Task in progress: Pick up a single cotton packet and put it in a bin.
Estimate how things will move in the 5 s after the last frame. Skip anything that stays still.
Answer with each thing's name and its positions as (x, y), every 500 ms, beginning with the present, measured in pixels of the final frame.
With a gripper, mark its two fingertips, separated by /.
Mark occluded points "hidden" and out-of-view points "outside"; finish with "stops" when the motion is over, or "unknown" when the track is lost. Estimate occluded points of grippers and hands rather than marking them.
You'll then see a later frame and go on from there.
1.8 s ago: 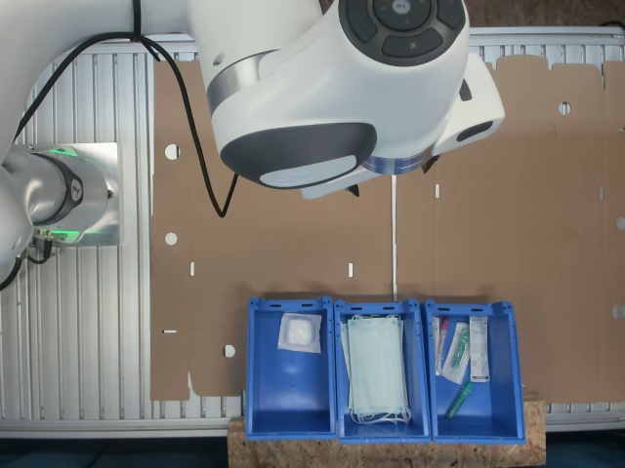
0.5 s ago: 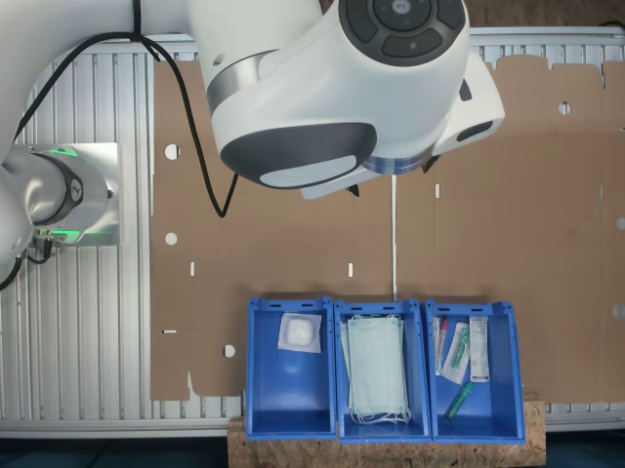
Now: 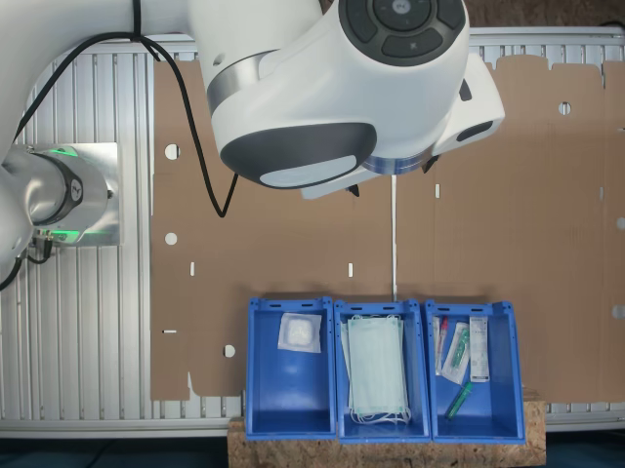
gripper: (421, 169)/(358, 191) (421, 169)/(358, 191) (421, 169)/(358, 191) (421, 168)/(358, 190) (421, 168)/(358, 190) (405, 162)/(343, 182) (370, 138)/(314, 158) (348, 89)/(297, 115) (345, 83)/(297, 109) (337, 95)/(294, 119) (342, 100)/(302, 124)

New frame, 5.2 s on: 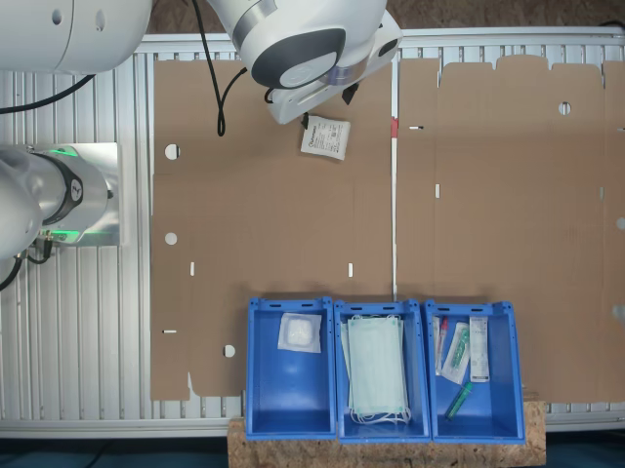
gripper: (347, 102)/(307, 125) (354, 105)/(315, 127) (354, 101)/(316, 122) (350, 101)/(314, 122) (341, 103)/(306, 124) (321, 113)/(287, 133) (317, 119)/(283, 138) (327, 119)/(291, 139) (338, 131)/(300, 149) (354, 137)/(316, 154) (361, 129)/(323, 147)

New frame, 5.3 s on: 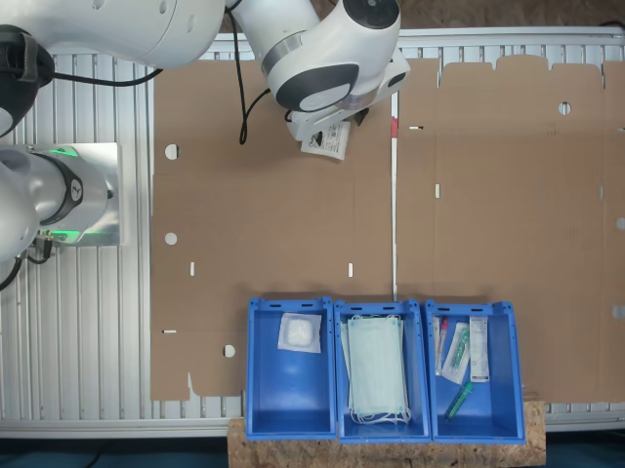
gripper: (358, 123)/(320, 141) (355, 116)/(318, 135) (351, 123)/(315, 141) (349, 136)/(313, 153) stops

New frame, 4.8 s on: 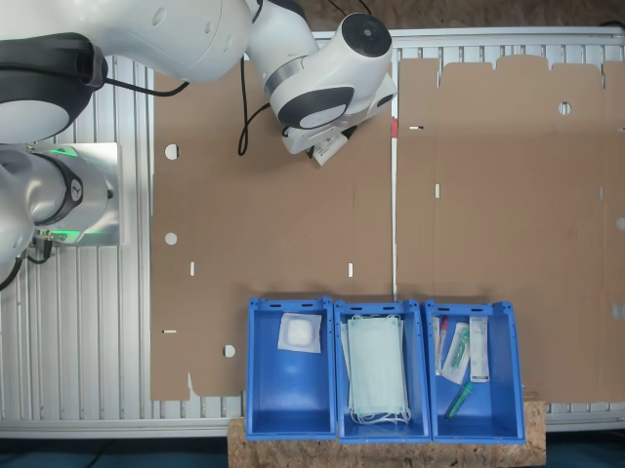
white cotton packet: (323, 136) (325, 138) (326, 138) (328, 136) (334, 128) hidden hidden hidden hidden hidden hidden
gripper: (346, 138)/(312, 155) (340, 141)/(316, 153) (330, 146)/(325, 148) (330, 146)/(325, 148) (342, 131)/(336, 133) (356, 151)/(349, 153) (351, 251)/(344, 252) (324, 312)/(317, 313) (309, 337)/(302, 338) (296, 372)/(289, 373) (290, 386)/(283, 387)

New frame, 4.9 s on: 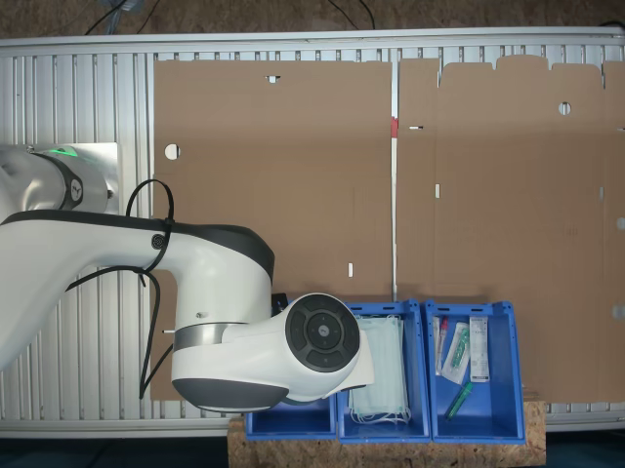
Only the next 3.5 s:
gripper: (290, 385)/(283, 386) (291, 388)/(283, 389) (295, 388)/(288, 389) (297, 388)/(290, 389) (318, 385)/(270, 391) stops

